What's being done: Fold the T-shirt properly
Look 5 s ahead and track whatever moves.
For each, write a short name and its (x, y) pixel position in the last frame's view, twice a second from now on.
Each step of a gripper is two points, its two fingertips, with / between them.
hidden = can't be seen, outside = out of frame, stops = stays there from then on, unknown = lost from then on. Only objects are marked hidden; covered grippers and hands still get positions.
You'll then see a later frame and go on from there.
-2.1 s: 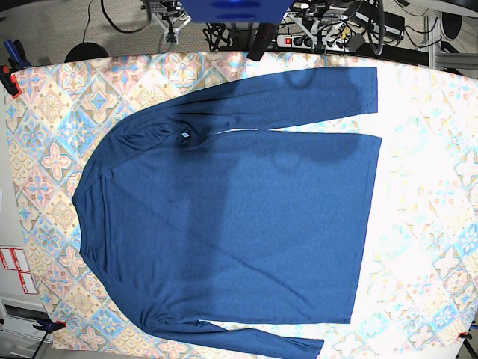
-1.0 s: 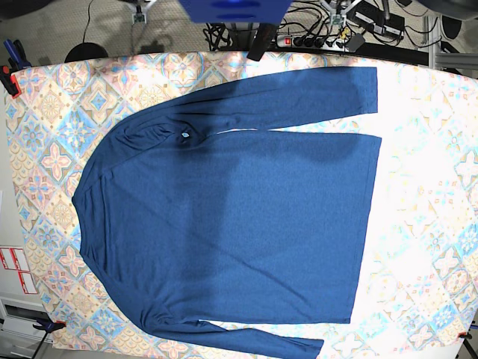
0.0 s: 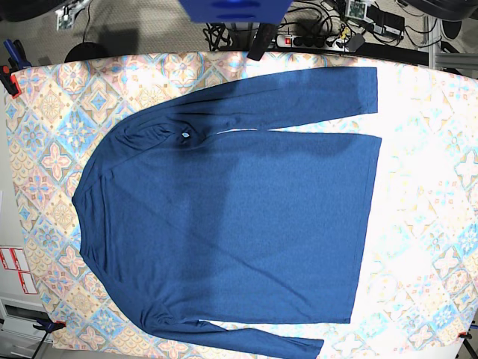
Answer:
blue long-sleeved T-shirt: (228, 209) (228, 209) (228, 209) (228, 209) (226, 209) (226, 210) (226, 211) (226, 212) (226, 213) (222, 215) (208, 223)
robot's left gripper: (342, 16)/(342, 16) (392, 57)/(382, 59) (391, 82)/(375, 88) (379, 71)/(363, 77) (354, 71)/(343, 72) (353, 68)/(352, 68) (374, 76)/(373, 76) (376, 85)/(376, 85) (376, 86)/(376, 86) (377, 93)/(377, 93) (383, 148)/(382, 148)
robot's right gripper: (71, 12)/(71, 12) (70, 47)/(69, 47) (83, 57)/(83, 57) (83, 58)/(82, 58) (83, 59)/(82, 59) (85, 60)/(85, 60) (116, 98)/(103, 99) (128, 143)/(113, 139) (125, 140)/(112, 133) (103, 149)/(102, 148) (89, 148)/(88, 147)

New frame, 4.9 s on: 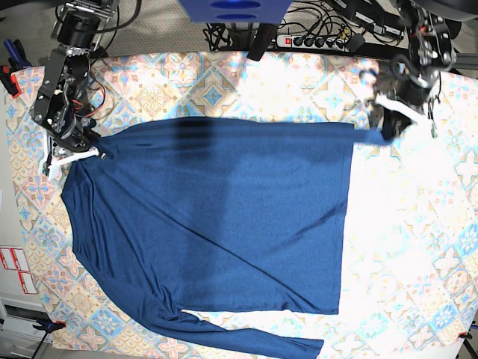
blue long-sleeved T-shirt: (208, 223) (208, 223) (208, 224) (208, 224) (208, 224) (213, 218) (223, 206) (223, 235) (223, 244) stops
robot's left gripper: (381, 133)/(381, 133) (375, 162)/(374, 162) (370, 132)/(351, 136) (353, 127)/(335, 132) (327, 132)/(326, 133) (349, 119)/(349, 119) (377, 111)/(377, 111) (384, 168)/(384, 168) (383, 206)/(382, 206) (383, 200)/(370, 209) (381, 171)/(364, 180)
robot's right gripper: (89, 148)/(88, 147) (93, 157)/(92, 156) (99, 159)/(99, 159) (99, 159)/(98, 159) (99, 158)/(99, 158) (99, 155)/(98, 155) (98, 136)/(97, 135) (99, 178)/(98, 178) (103, 205)/(102, 205) (103, 207)/(96, 201) (102, 184)/(92, 176)

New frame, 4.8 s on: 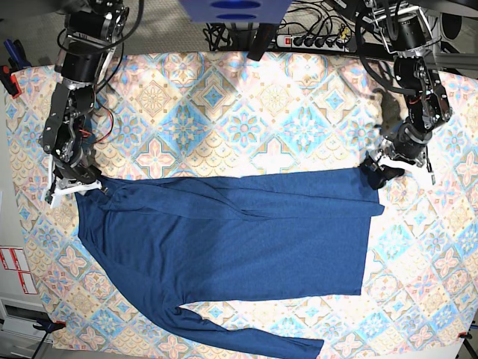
robot's left gripper: (384, 175)/(367, 184) (373, 171)/(358, 182) (366, 169)/(352, 180) (367, 156)/(355, 168) (361, 178)/(351, 192) (360, 181)/(360, 182) (361, 181)/(360, 182) (360, 181)/(360, 182) (360, 175)/(359, 176) (360, 171)/(359, 172) (360, 171)/(359, 172)
robot's right gripper: (97, 186)/(89, 180) (103, 183)/(92, 175) (102, 182)/(91, 174) (102, 183)/(91, 175) (102, 183)/(92, 175) (105, 186)/(95, 178) (95, 183)/(83, 167) (88, 179)/(78, 160) (92, 187)/(84, 169) (92, 180)/(89, 172) (95, 188)/(88, 172)

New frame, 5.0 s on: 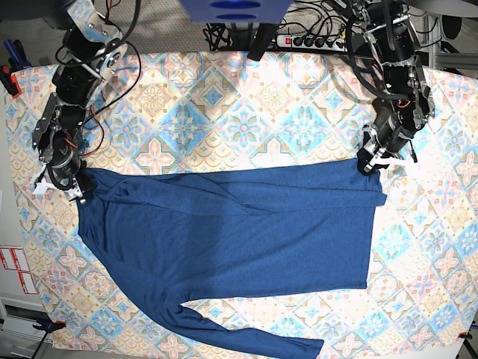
blue long-sleeved T-shirt: (225, 240) (225, 240) (225, 240) (231, 237) (240, 232) (224, 207) (215, 186) (213, 170) (213, 164) stops
robot's left gripper: (360, 171)/(359, 172) (360, 171)/(359, 172) (360, 172)/(359, 173) (359, 171)/(359, 172) (382, 159)/(381, 159) (375, 132)/(374, 133) (363, 106)/(362, 106) (366, 93)/(365, 93) (368, 87)/(367, 87) (370, 85)/(368, 86) (373, 75)/(365, 77)
robot's right gripper: (95, 188)/(88, 172) (99, 182)/(97, 164) (104, 182)/(100, 166) (114, 179)/(114, 178) (110, 168)/(110, 167) (92, 134)/(92, 134) (78, 102)/(78, 102) (72, 99)/(72, 98) (75, 96)/(75, 95) (71, 91)/(70, 90) (71, 90)/(69, 81)

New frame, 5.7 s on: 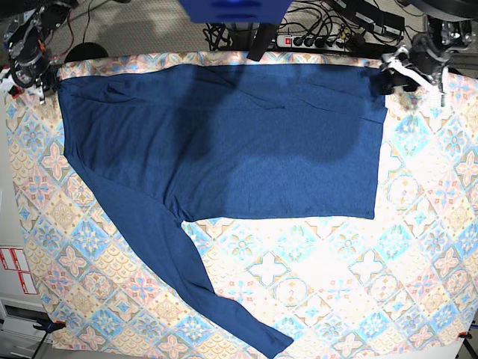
blue long-sleeved T-shirt: (215, 160) (215, 160) (215, 160) (215, 160) (215, 160) (214, 159) (213, 159) (212, 157) (211, 156) (212, 152) (211, 142)
robot's left gripper: (397, 84)/(377, 85) (416, 141)/(396, 146) (407, 199)/(388, 206) (379, 200)/(359, 206) (358, 201)/(338, 205) (334, 192)/(333, 192) (353, 186)/(352, 186) (361, 172)/(360, 172) (359, 167)/(358, 167) (372, 163)/(371, 163) (391, 152)/(390, 152)
robot's right gripper: (57, 91)/(56, 83) (65, 143)/(61, 133) (105, 190)/(95, 183) (108, 189)/(98, 182) (108, 189)/(99, 182) (107, 189)/(98, 183) (112, 195)/(90, 195) (114, 187)/(94, 189) (116, 187)/(104, 189) (95, 185)/(95, 185) (99, 161)/(98, 161)

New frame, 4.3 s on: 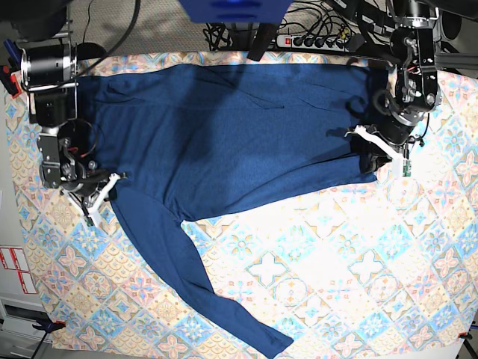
blue long-sleeved T-shirt: (211, 156) (212, 145) (209, 137) (206, 132) (204, 131) (204, 132) (204, 132) (204, 132) (204, 132) (207, 129) (211, 125)
robot's left gripper: (361, 166)/(360, 165) (381, 156)/(380, 156) (392, 141)/(391, 141) (390, 126)/(390, 126) (386, 119)/(369, 119) (407, 143)/(391, 149) (404, 139)/(391, 146) (404, 136)/(391, 144) (403, 129)/(390, 137) stops
robot's right gripper: (112, 187)/(112, 187) (101, 168)/(101, 169) (91, 146)/(90, 147) (90, 128)/(89, 128) (87, 131)/(81, 132) (104, 177)/(96, 179) (132, 209)/(123, 212) (155, 211)/(140, 215) (152, 204)/(137, 207) (156, 200)/(155, 200) (166, 191)/(166, 192)

